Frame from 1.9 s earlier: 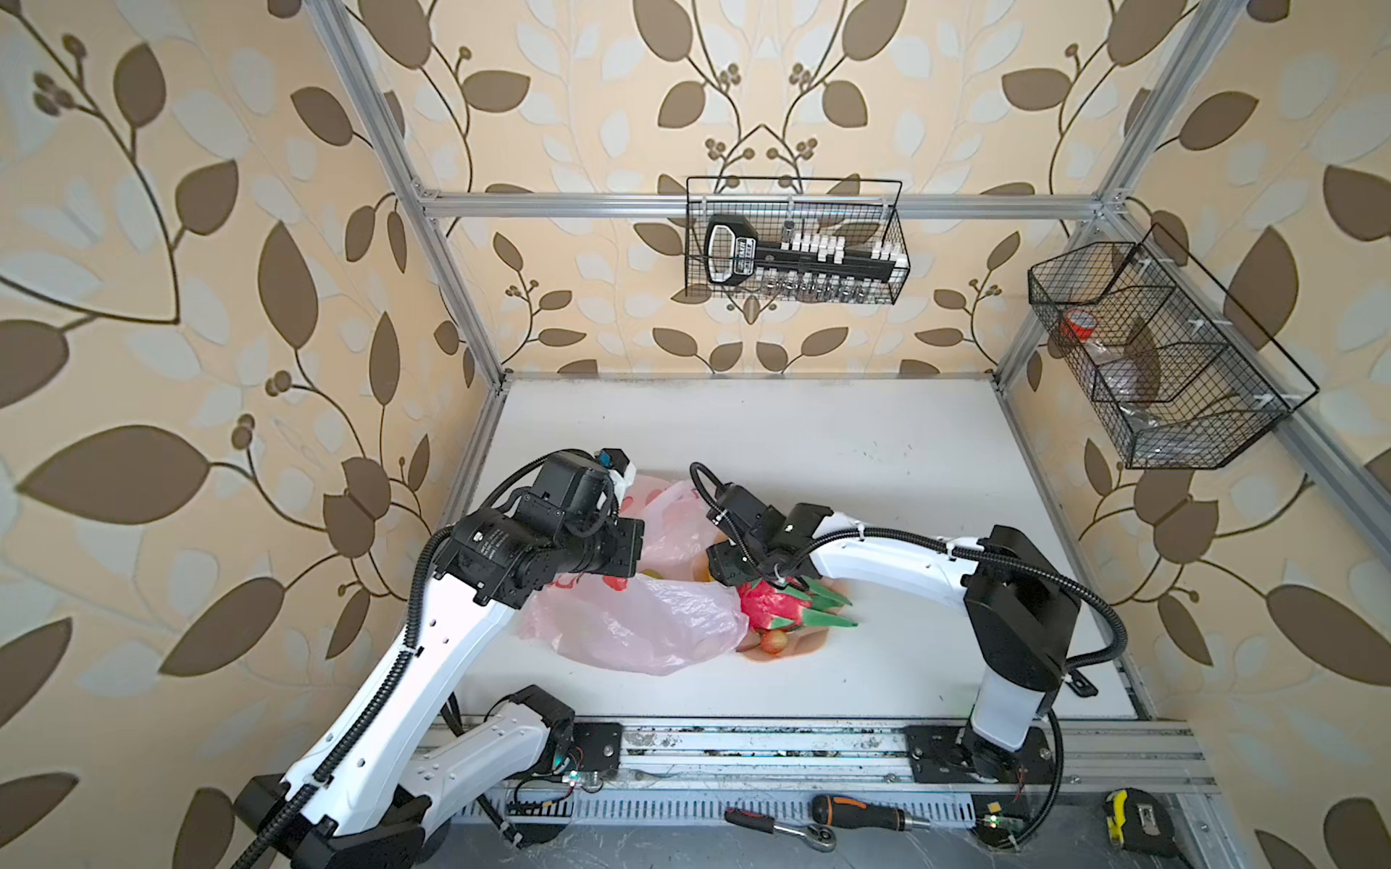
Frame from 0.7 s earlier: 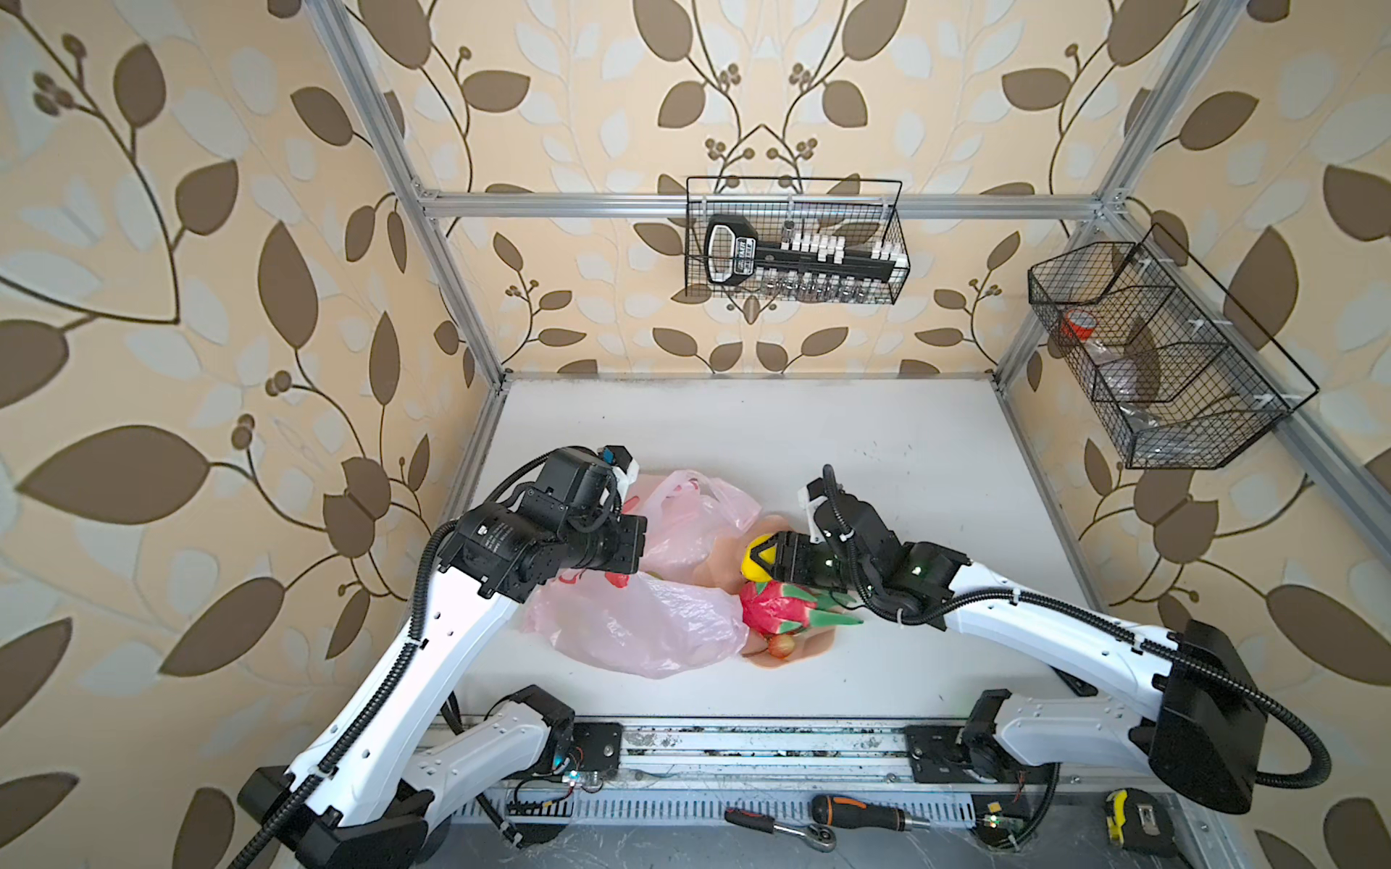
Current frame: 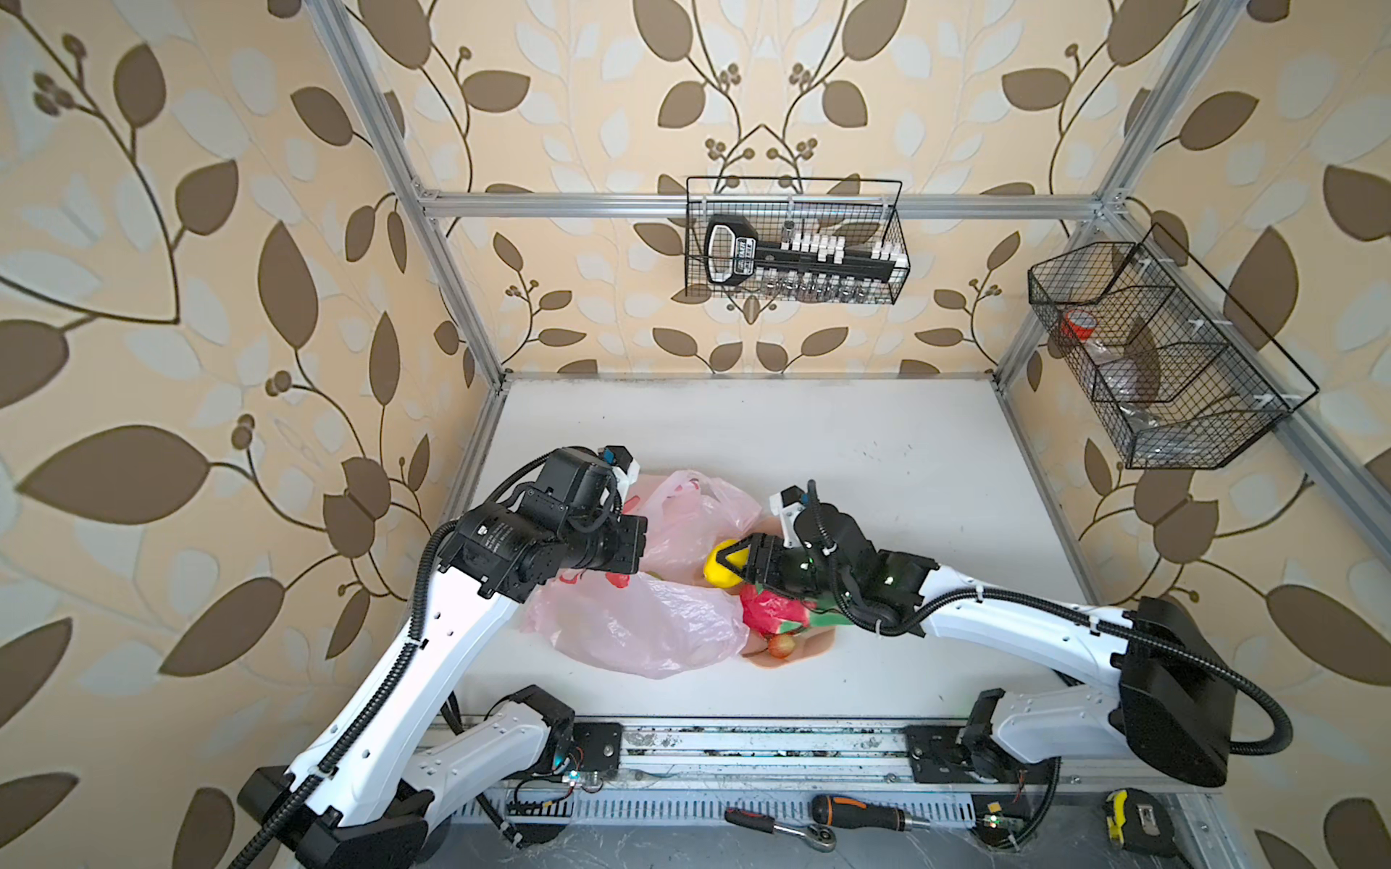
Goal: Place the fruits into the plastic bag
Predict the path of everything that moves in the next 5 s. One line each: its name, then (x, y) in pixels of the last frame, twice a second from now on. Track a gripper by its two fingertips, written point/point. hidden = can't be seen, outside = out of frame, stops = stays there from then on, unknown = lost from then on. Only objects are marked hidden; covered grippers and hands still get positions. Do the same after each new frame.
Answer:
yellow lemon: (726, 565) (672, 569) (654, 563) hidden hidden hidden hidden hidden hidden hidden hidden
robot's right gripper: (720, 558)/(744, 569) (666, 564)/(690, 576) (620, 566)/(645, 580) (606, 569)/(632, 585) (602, 568)/(634, 587) (608, 575)/(645, 593) (616, 579)/(661, 594) (623, 570)/(668, 585) (643, 554)/(689, 567) (704, 566)/(751, 577) (768, 586)/(814, 591)

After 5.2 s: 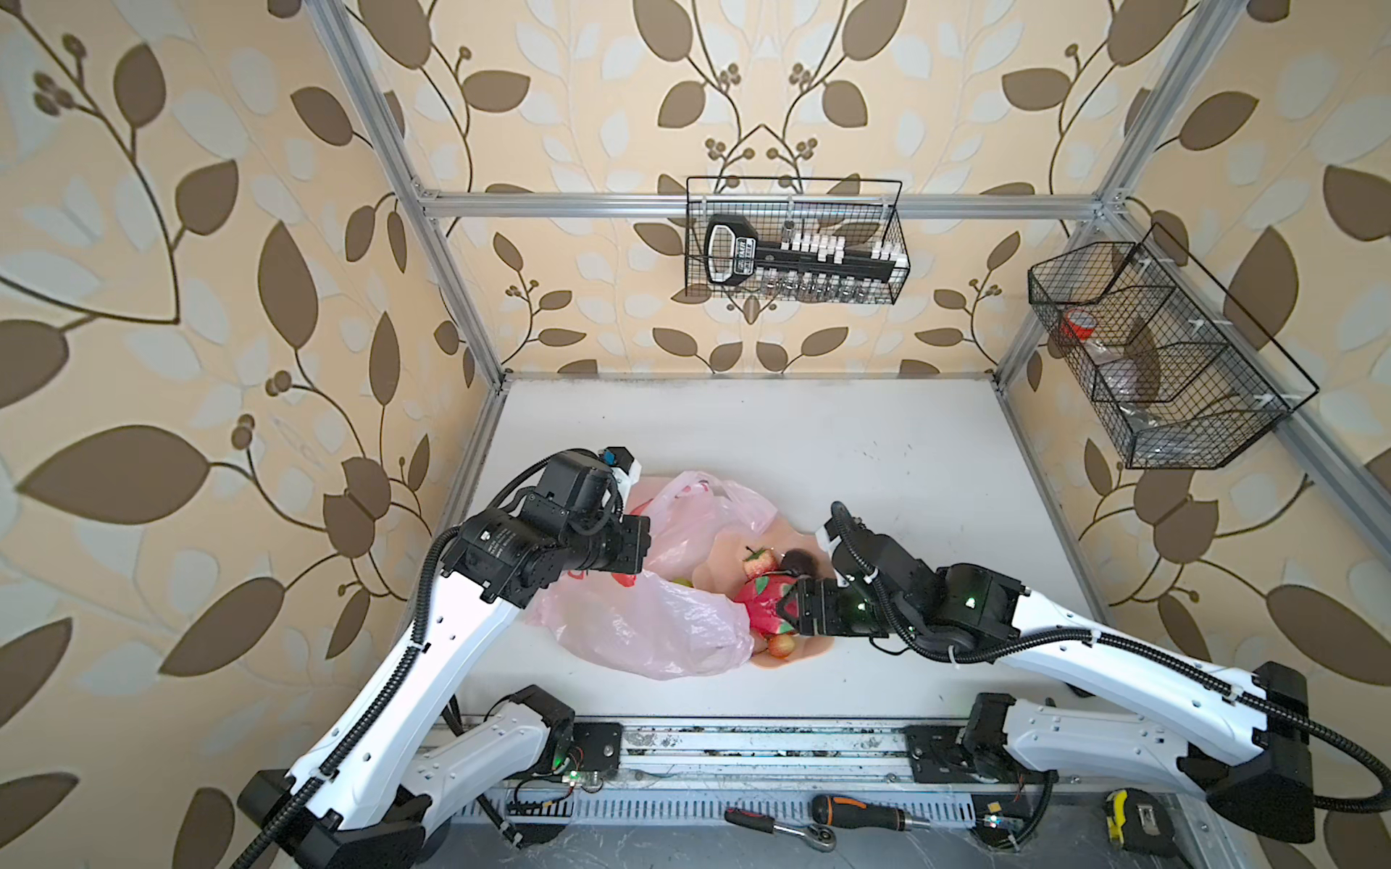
small orange-brown fruit sprig: (780, 643) (780, 643) hidden hidden hidden hidden (800, 615) (777, 593) (754, 571) (704, 575) (658, 571)
robot's right gripper: (779, 610)/(822, 611) (777, 646)/(812, 644) (769, 651)/(798, 647) (771, 653)/(796, 649) (775, 650)/(796, 647) (790, 640)/(810, 637) (792, 615)/(810, 616) (753, 583)/(768, 589) (738, 573)/(751, 581) (687, 579)/(699, 588) (627, 577)/(639, 588)

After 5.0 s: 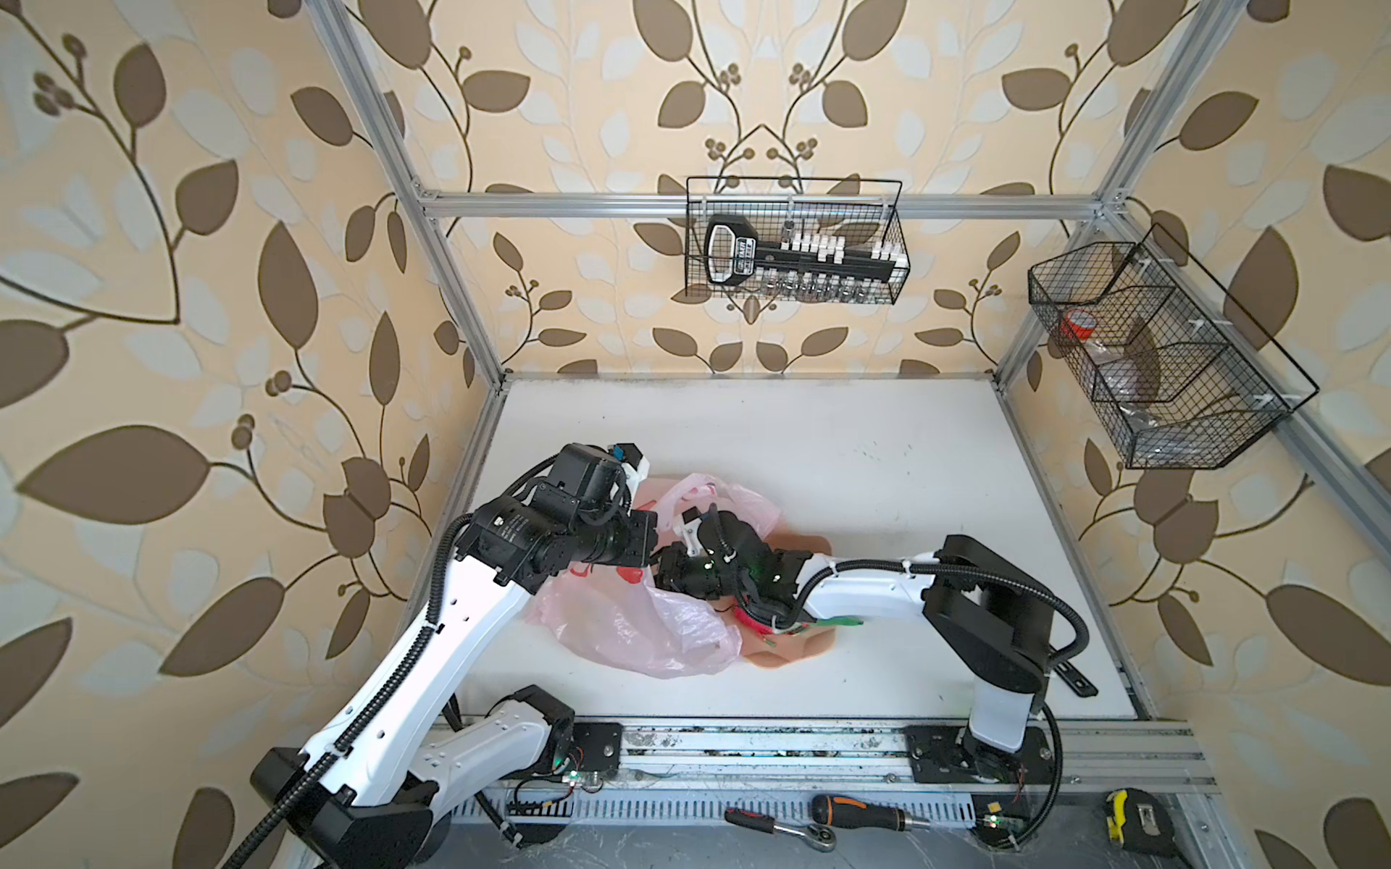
robot's right gripper: (627, 577)/(639, 588) (604, 575)/(623, 592) (604, 579)/(630, 599) (611, 569)/(643, 587) (647, 573)/(685, 586) (704, 580)/(750, 592) (746, 566)/(798, 559) (768, 601)/(811, 563) (760, 626)/(793, 577) stops

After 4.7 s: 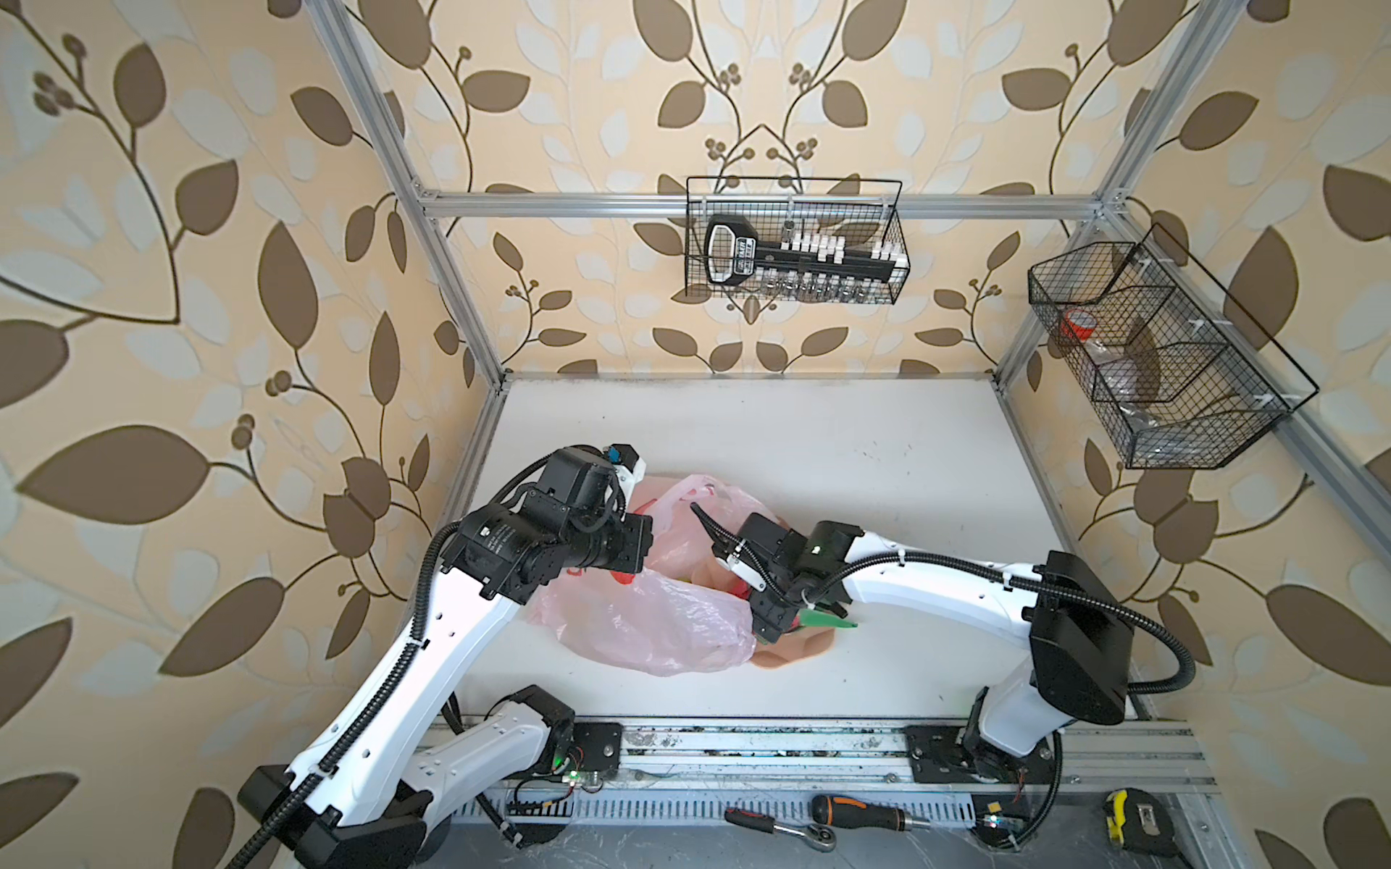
pink and green dragon fruit: (785, 604) (782, 606) (782, 606) (782, 595) (795, 570) (766, 577) (733, 583) (700, 597) (693, 576) (691, 554) (689, 536)
robot's right gripper: (752, 624)/(781, 577) (753, 629)/(784, 580) (752, 626)/(782, 581) (760, 615)/(793, 572) (775, 579)/(816, 551) (748, 570)/(782, 575) (718, 565)/(746, 581) (690, 582)/(717, 601) (687, 553)/(716, 576) (678, 534)/(706, 558) (677, 500)/(704, 524)

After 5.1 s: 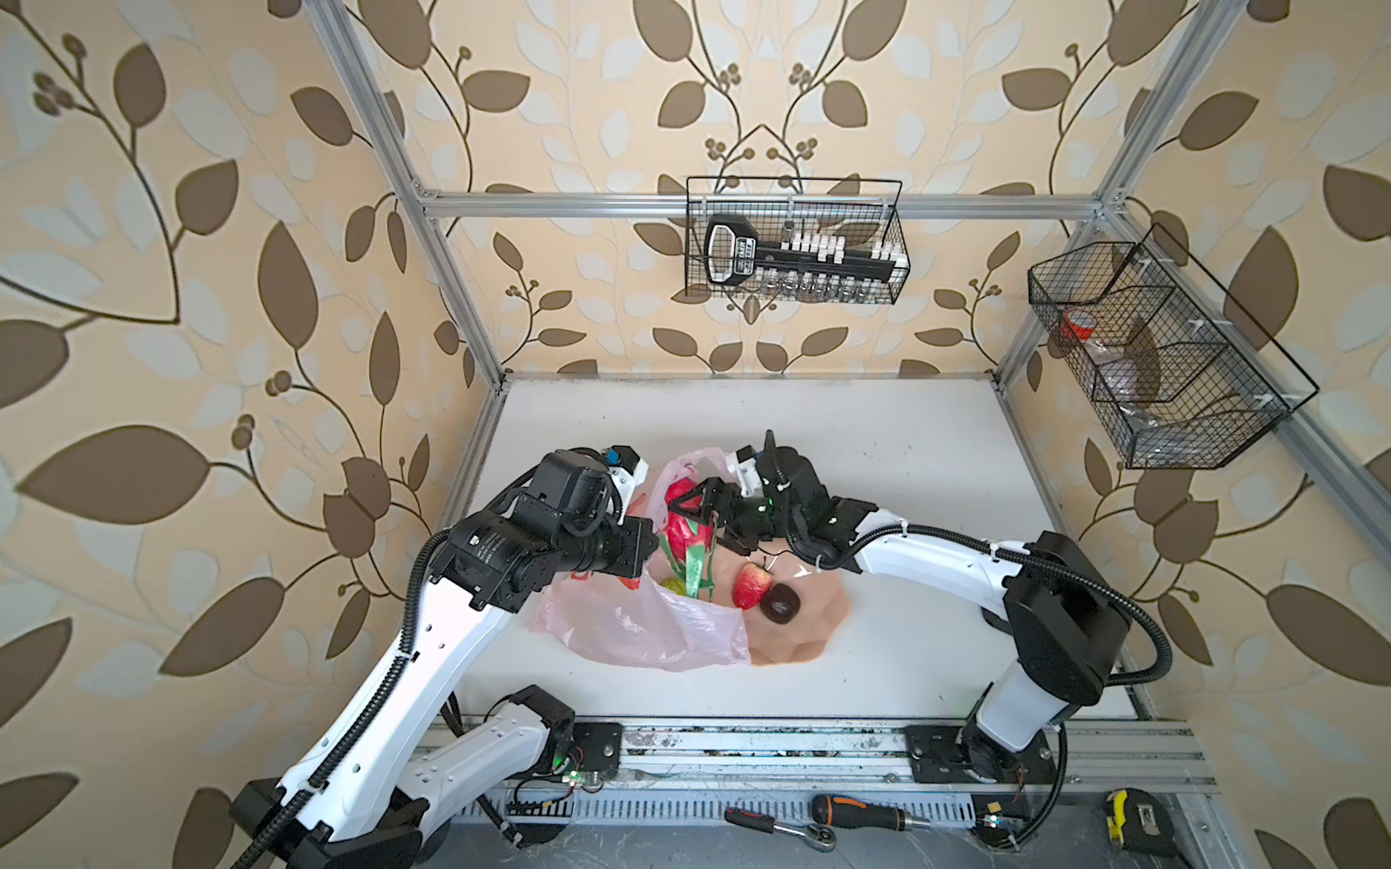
pink and green dragon fruit: (689, 532) (685, 558) (676, 558) (667, 558) hidden (648, 569) stops
robot's right gripper: (672, 507)/(700, 531) (651, 554)/(683, 577) (645, 560)/(677, 582) (614, 547)/(648, 571) (610, 551)/(646, 579) (616, 546)/(656, 572) (636, 556)/(679, 578) (677, 560)/(722, 575) (749, 574)/(799, 579) (766, 596)/(813, 592) (768, 618)/(809, 608)

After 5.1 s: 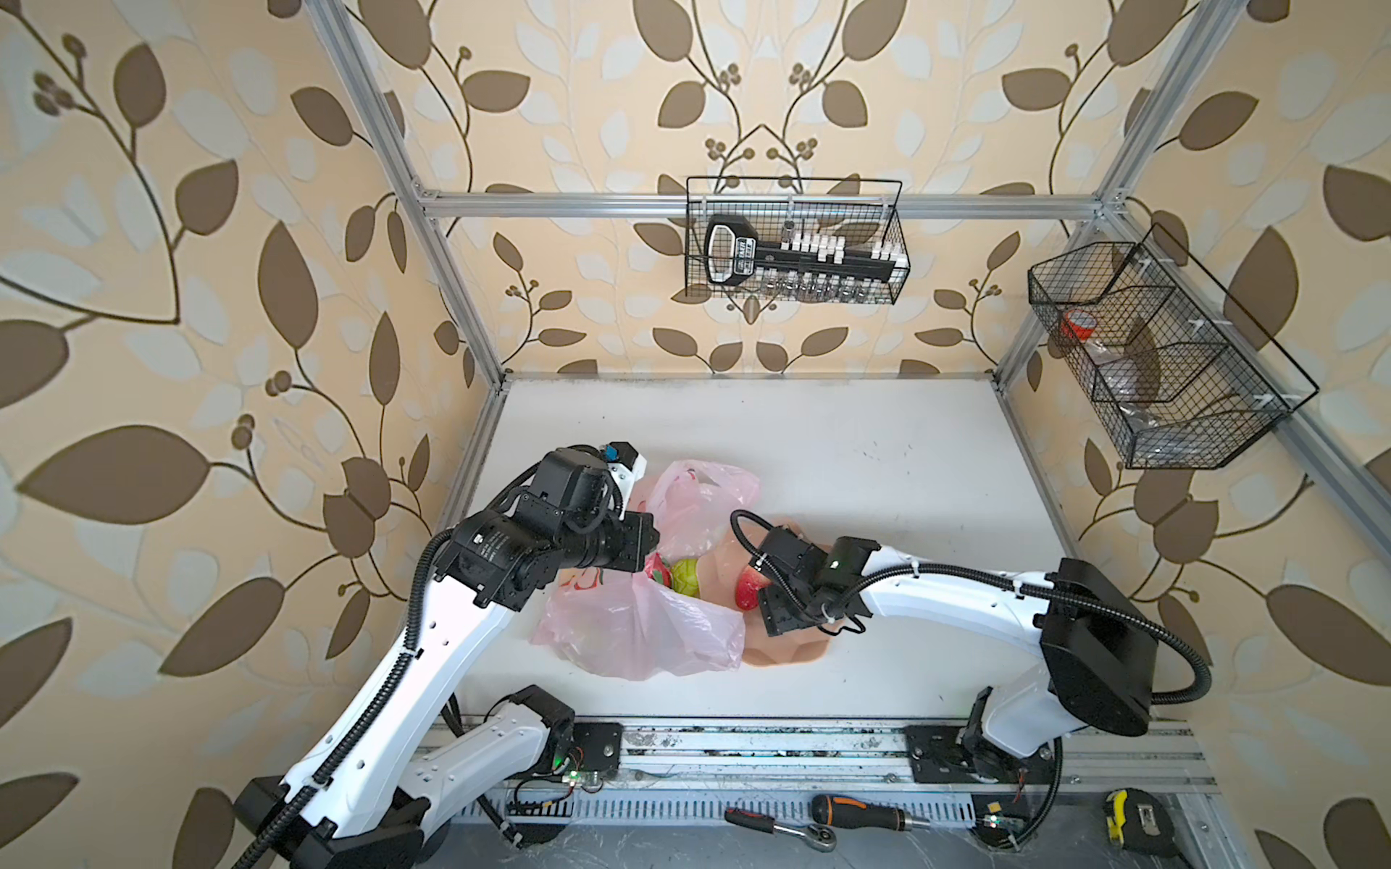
dark purple round fruit: hidden hidden hidden (793, 569) (780, 563) (742, 564) (692, 571) hidden hidden hidden hidden
robot's right gripper: (766, 618)/(807, 608) (767, 617)/(800, 608) (772, 614)/(801, 605) (783, 587)/(811, 584) (769, 569)/(788, 575) (747, 564)/(763, 573) (678, 577)/(694, 585) (622, 582)/(639, 591) (594, 586)/(615, 598) (588, 587)/(618, 603) (609, 577)/(640, 592)

